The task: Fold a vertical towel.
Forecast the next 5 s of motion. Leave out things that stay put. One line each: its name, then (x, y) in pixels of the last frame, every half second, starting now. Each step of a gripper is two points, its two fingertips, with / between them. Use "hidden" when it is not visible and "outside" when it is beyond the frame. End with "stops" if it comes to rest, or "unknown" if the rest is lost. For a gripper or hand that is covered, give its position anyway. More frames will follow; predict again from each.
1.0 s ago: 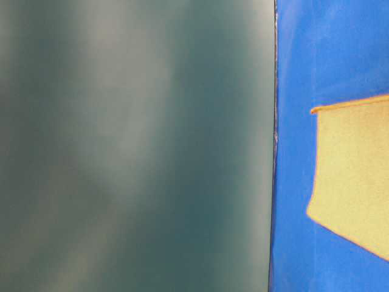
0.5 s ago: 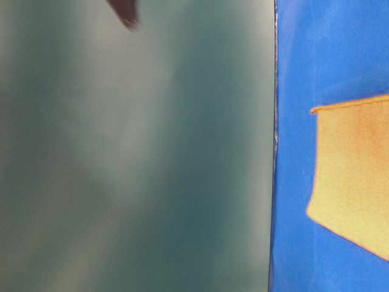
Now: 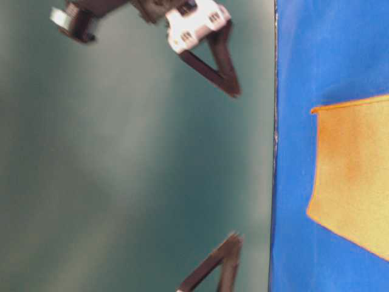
orange towel: (357, 172) (357, 172) (358, 171) (355, 170) (343, 166) (337, 167) (337, 168) (343, 168) (348, 168) (358, 170) (362, 170)
right gripper: (235, 97)/(239, 94) (304, 119)/(310, 114) (325, 120)/(330, 115) (318, 116)/(322, 112) (295, 115)/(299, 111) (273, 118)/(277, 114) (275, 115)/(279, 110) (292, 107)/(297, 101) (309, 99)/(315, 92) (345, 99)/(352, 91) (362, 95)/(369, 88)
left gripper: (234, 234)/(241, 237) (312, 209)/(319, 213) (316, 204)/(322, 208) (314, 206)/(317, 210) (285, 203)/(289, 206) (270, 203)/(274, 206) (276, 212)/(281, 216) (294, 227)/(300, 232) (313, 242)/(320, 248) (359, 245)/(366, 252) (372, 248)/(385, 254)

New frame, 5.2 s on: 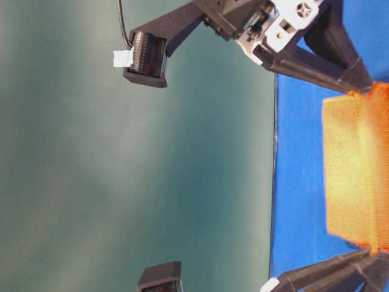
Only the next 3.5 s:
right gripper: (365, 94)/(372, 86) (318, 92)/(344, 83) (182, 82)/(191, 72) outside outside outside outside outside
left gripper: (370, 249)/(387, 255) (324, 254)/(348, 265) (190, 276)/(199, 282) outside outside outside outside outside

